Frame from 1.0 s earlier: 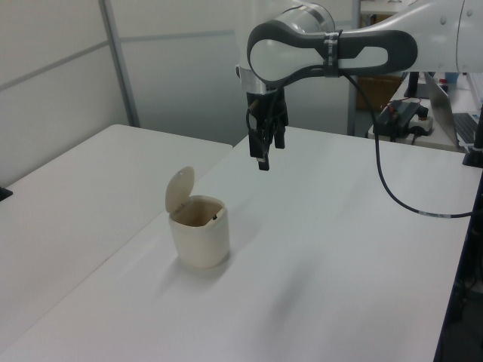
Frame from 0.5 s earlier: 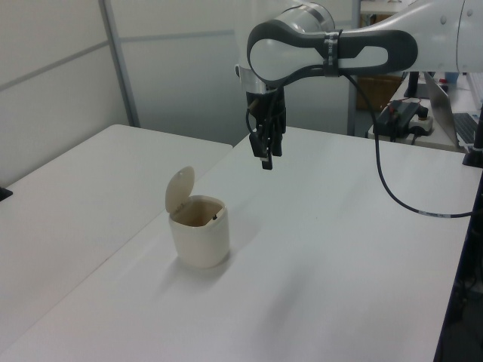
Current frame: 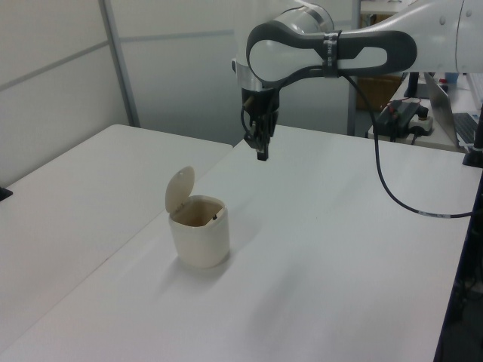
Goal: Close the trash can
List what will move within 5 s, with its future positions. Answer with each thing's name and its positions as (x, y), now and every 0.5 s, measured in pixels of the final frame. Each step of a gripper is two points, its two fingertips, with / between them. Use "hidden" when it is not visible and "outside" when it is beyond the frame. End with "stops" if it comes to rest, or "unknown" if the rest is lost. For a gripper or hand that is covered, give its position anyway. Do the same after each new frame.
cream trash can lid: (180, 189) (180, 189) (180, 189) (183, 191) (190, 203) (196, 211) stops
gripper: (264, 158)/(263, 159) (207, 134)/(206, 134) (186, 151)/(185, 151) (178, 171)/(178, 171) (202, 192)/(201, 192) (206, 215)/(206, 215) (220, 204)/(220, 204) (261, 171)/(261, 171) (278, 155)/(270, 165) (281, 146)/(265, 166) (282, 144)/(265, 164)

